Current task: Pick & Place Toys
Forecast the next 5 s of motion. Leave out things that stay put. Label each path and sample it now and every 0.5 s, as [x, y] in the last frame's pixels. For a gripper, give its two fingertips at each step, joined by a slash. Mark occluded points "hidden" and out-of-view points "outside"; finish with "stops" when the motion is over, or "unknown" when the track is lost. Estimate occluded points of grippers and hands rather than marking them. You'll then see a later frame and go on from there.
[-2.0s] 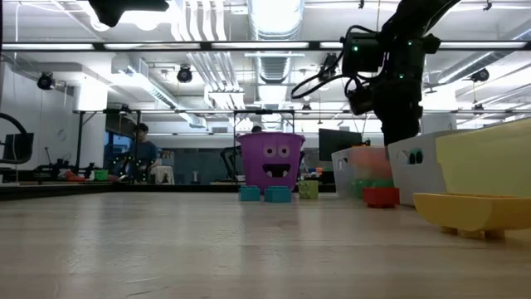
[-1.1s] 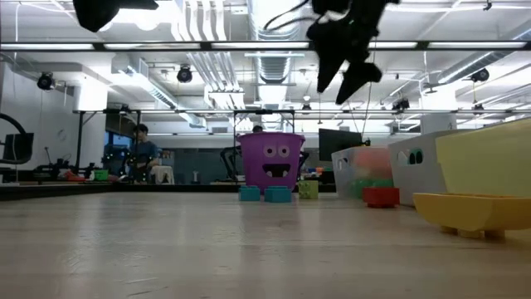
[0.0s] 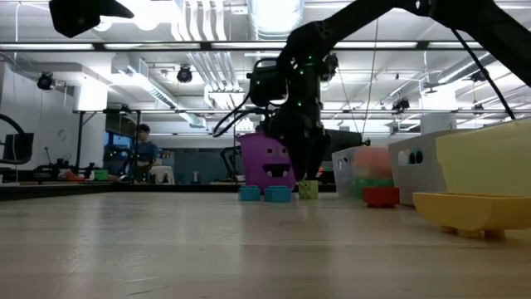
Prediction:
light green toy block: [308, 189] [308, 189] [308, 188] [308, 177] [314, 139] [353, 109] hidden hidden hidden hidden hidden
robot's left gripper: [136, 15]/outside [136, 16]/outside [136, 15]/outside [136, 16]/outside [134, 16]/outside [134, 16]/outside [144, 23]/outside [144, 22]/outside [144, 23]/outside [143, 23]/outside [138, 22]/outside
robot's right gripper: [301, 177]/[313, 178] [303, 187]/[310, 186] [304, 187]/[308, 186] [304, 180]/[307, 180] [303, 135]/[306, 137] [344, 102]/[347, 105] [416, 133]/[420, 134] [420, 153]/[425, 154] [416, 163]/[420, 163] [414, 164]/[419, 164] [409, 164]/[415, 164]

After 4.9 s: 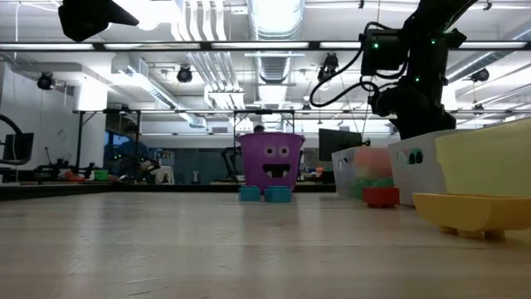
robot's left gripper: [140, 22]/outside [138, 20]/outside [137, 20]/outside [135, 19]/outside [114, 34]/outside [84, 56]/[75, 23] stops
robot's right gripper: [409, 164]/[415, 164] [408, 163]/[414, 165] [398, 146]/[414, 151] [355, 77]/[364, 91] [395, 82]/[368, 104] [385, 137]/[361, 145] [383, 183]/[356, 184] [401, 191]/[372, 191] [395, 196]/[371, 194] [389, 197]/[374, 196] [394, 200]/[371, 197]

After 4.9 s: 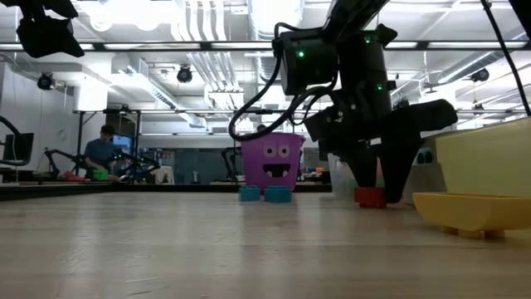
red toy block: [373, 197] [373, 197] [374, 197] [367, 187] [327, 134] [313, 81] hidden hidden hidden hidden hidden
robot's left gripper: [83, 55]/[76, 21] [83, 55]/[76, 21] [83, 55]/[76, 21] [83, 55]/[76, 21] [87, 52]/[82, 16] [104, 41]/[101, 4] [106, 39]/[103, 1] stops
robot's right gripper: [394, 200]/[372, 198] [393, 200]/[371, 197] [387, 201]/[369, 197] [381, 200]/[371, 198] [318, 129]/[314, 134] [315, 84]/[319, 91] [373, 110]/[382, 116] [417, 152]/[426, 153] [417, 168]/[424, 168] [419, 174]/[425, 173] [418, 175]/[423, 174]

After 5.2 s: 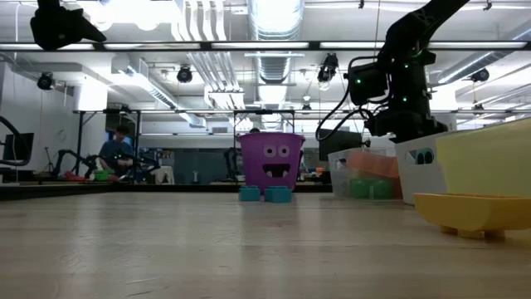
teal toy block: [278, 194] [278, 194] [278, 194] [278, 194] [278, 194] [278, 194] [278, 194] [278, 194] [278, 194] [278, 194] [282, 146]
robot's left gripper: [106, 40]/[105, 2] [106, 40]/[105, 2] [106, 40]/[105, 2] [106, 40]/[106, 2] [111, 24]/outside [101, 24]/outside [95, 28]/outside [95, 28]/outside [95, 28]/outside [95, 28]/outside [107, 38]/outside
robot's right gripper: [418, 175]/[423, 174] [410, 171]/[429, 172] [416, 158]/[434, 159] [377, 113]/[400, 123] [301, 110]/[328, 122] [268, 152]/[298, 156] [274, 187]/[303, 184] [265, 189]/[295, 188] [272, 196]/[292, 195] [275, 198]/[287, 198] [267, 154]/[277, 156]

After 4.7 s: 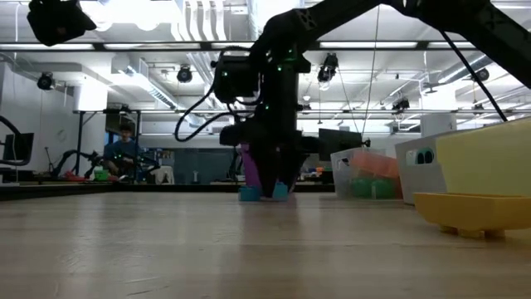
teal toy block: [275, 191] [286, 116] [337, 88] [397, 111] hidden hidden hidden hidden hidden hidden hidden
long orange toy block: [376, 164] [376, 164] [376, 164] [376, 164] [376, 164] [376, 164] [366, 164] [361, 164] stops
robot's left gripper: [95, 28]/outside [122, 57]/[119, 28] [162, 65]/[166, 39] [188, 70]/[194, 46] [208, 90]/[216, 73] [237, 121]/[242, 114] [245, 133]/[251, 127] [242, 135]/[249, 128] [242, 135]/[248, 128] [242, 137]/[247, 130] [247, 157]/[250, 155]
robot's right gripper: [272, 194]/[283, 194] [270, 116]/[279, 120] [332, 85]/[338, 89] [396, 106]/[405, 109] [406, 144]/[416, 145] [405, 146]/[415, 147] [400, 166]/[409, 166] [400, 174]/[409, 174] [399, 174]/[410, 174] [395, 170]/[414, 173] [384, 128]/[408, 139]

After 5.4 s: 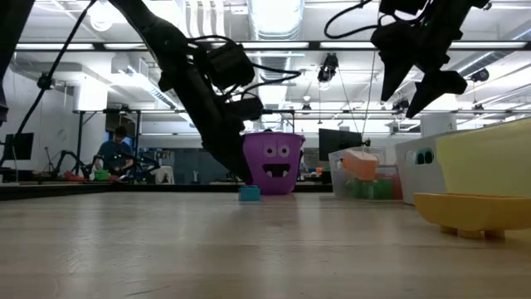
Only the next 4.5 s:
teal toy block: [249, 194] [249, 194] [249, 194] [249, 194] [249, 194] [259, 146] [275, 67] [288, 4] hidden hidden
robot's left gripper: [248, 177]/[251, 179] [249, 187]/[251, 190] [244, 194]/[245, 198] [251, 189]/[252, 194] [250, 197]/[252, 201] [250, 198]/[252, 200] [274, 149]/[279, 139] outside outside outside
robot's right gripper: [384, 102]/[408, 117] [388, 105]/[411, 120] [393, 112]/[416, 125] [393, 112]/[416, 125] [393, 112]/[416, 125] [393, 112]/[416, 125] [367, 81]/[377, 101] outside/[330, 15] outside outside

